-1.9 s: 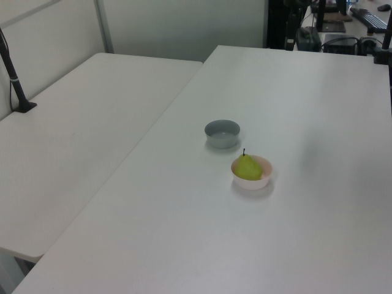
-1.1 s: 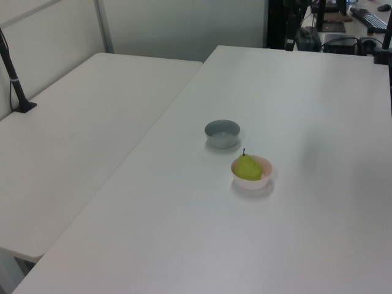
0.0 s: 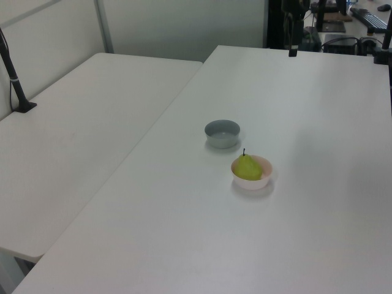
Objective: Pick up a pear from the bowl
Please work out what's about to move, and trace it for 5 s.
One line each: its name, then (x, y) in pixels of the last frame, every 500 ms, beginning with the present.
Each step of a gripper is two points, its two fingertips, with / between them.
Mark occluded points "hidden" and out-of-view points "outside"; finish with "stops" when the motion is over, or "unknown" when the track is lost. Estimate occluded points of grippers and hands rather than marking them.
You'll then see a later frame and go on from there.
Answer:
green pear: (248, 168) (248, 168) (248, 168) (248, 168) (248, 168) (249, 168) (247, 168) (248, 160) (257, 131) (271, 91) (280, 65)
gripper: (288, 45)/(292, 56) (279, 61)/(287, 73) (265, 88)/(270, 101) (253, 122)/(253, 138) (248, 145)/(249, 162) (249, 154)/(251, 172) (247, 163)/(249, 175) (247, 158)/(249, 171) (256, 129)/(258, 141) (271, 86)/(271, 96) (281, 61)/(280, 70)

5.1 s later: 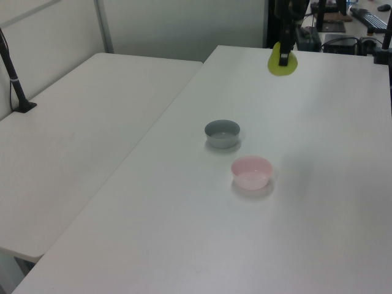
green pear: (282, 60) (289, 42) (298, 35) (312, 41) (307, 60) (298, 80) (292, 95) (292, 99) stops
gripper: (284, 58)/(282, 66) (290, 40)/(291, 47) (298, 31)/(299, 38) (315, 37)/(315, 43) (309, 56)/(308, 63) (300, 77)/(298, 85) (294, 91)/(292, 99) (293, 95)/(292, 103) (294, 89)/(291, 101) (302, 59)/(298, 69) (305, 38)/(296, 46)

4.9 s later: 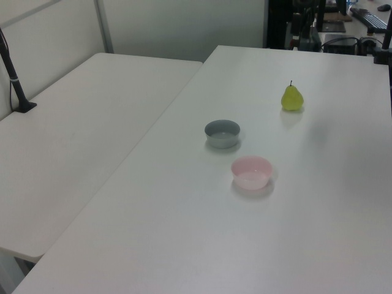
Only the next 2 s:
gripper: (305, 39)/(296, 48) (311, 28)/(302, 36) (307, 26)/(300, 35) (296, 28)/(292, 38) (296, 31)/(292, 40)

